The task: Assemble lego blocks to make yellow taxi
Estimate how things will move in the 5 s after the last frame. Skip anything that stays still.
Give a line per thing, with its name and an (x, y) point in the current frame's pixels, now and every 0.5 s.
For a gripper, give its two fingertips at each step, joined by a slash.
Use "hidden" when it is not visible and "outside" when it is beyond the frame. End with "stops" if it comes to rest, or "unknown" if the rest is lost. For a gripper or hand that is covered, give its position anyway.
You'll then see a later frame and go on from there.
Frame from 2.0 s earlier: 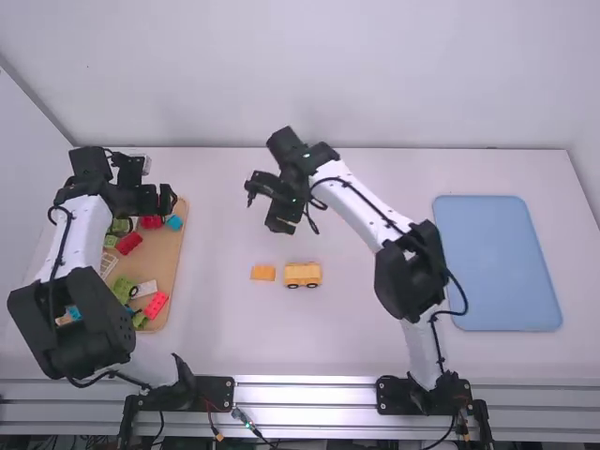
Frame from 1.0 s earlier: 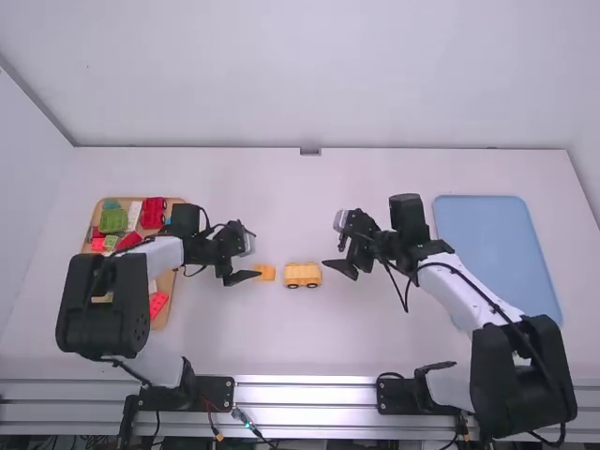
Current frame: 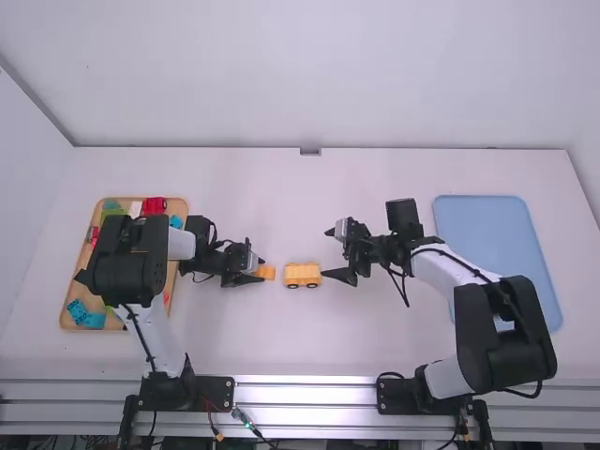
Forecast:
small yellow lego brick: (264, 272) (265, 269) (265, 266) (274, 265) (283, 264) (289, 264) (292, 265) (298, 268) stops
robot's left gripper: (265, 263)/(264, 279) (265, 264)/(264, 275) (265, 263)/(264, 273) (265, 256)/(265, 266) (278, 253)/(278, 264) (287, 257)/(288, 268) (292, 261)/(292, 272) (298, 265)/(298, 276) stops
robot's right gripper: (322, 272)/(325, 235) (322, 272)/(325, 235) (315, 286)/(315, 252) (302, 289)/(300, 254) (302, 292)/(302, 259) (303, 292)/(303, 259) (302, 290)/(303, 261) stops

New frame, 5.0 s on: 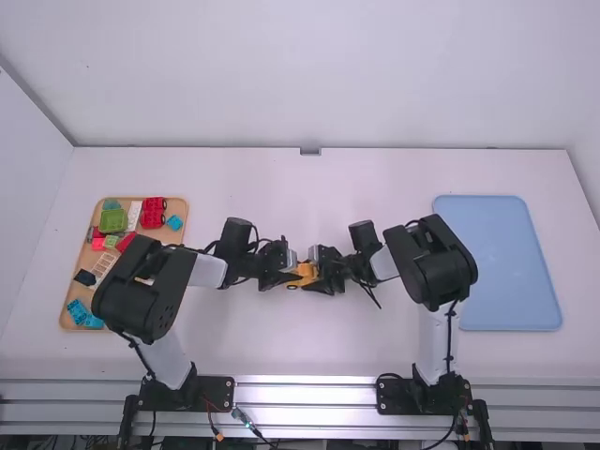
small yellow lego brick: (301, 270) (302, 269) (304, 269) (305, 269) (305, 269) (302, 271) (301, 271) (305, 264) (358, 224) (451, 225) hidden
yellow wheeled lego car base: (303, 276) (304, 276) (304, 274) (305, 274) (304, 274) (302, 276) (302, 277) (306, 270) (358, 231) (450, 231) hidden
robot's left gripper: (301, 266)/(301, 276) (302, 266)/(302, 277) (304, 266)/(305, 277) (305, 265)/(305, 276) (304, 266)/(305, 281) (302, 265)/(304, 281) (299, 262)/(301, 279) (265, 219)/(277, 256) (235, 199)/(256, 230) (227, 185)/(253, 210) (218, 188)/(248, 206)
robot's right gripper: (302, 286)/(302, 266) (303, 286)/(302, 266) (304, 285)/(304, 264) (304, 285)/(304, 264) (303, 286)/(302, 265) (302, 287)/(301, 266) (302, 287)/(301, 266) (301, 285)/(302, 264) (344, 239)/(355, 222) (450, 230)/(473, 228) (464, 256)/(494, 263)

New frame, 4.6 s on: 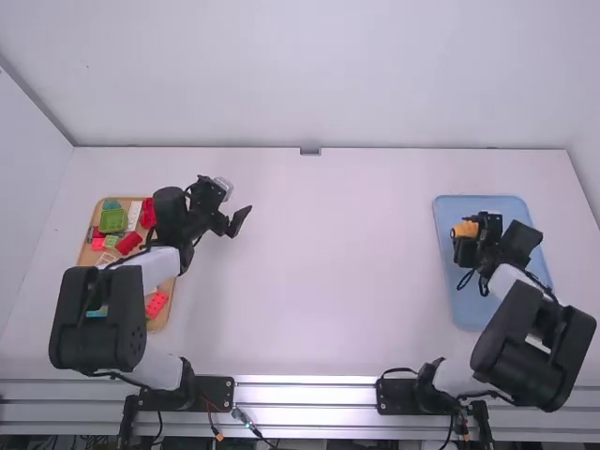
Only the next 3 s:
small yellow lego brick: (471, 228) hidden hidden hidden hidden (484, 262) (484, 262)
yellow wheeled lego car base: (469, 234) hidden hidden hidden (478, 263) stops
robot's left gripper: (222, 185)/(251, 207) (218, 188)/(248, 205) (215, 199)/(248, 209) (200, 179)/(241, 191) (177, 208)/(210, 210) (188, 248)/(204, 249) (197, 267)/(201, 267)
robot's right gripper: (455, 238)/(479, 238) (460, 256)/(497, 264) (447, 233)/(490, 235) (407, 215)/(453, 204) (420, 228)/(455, 226) (419, 260)/(435, 260) (428, 258)/(433, 258)

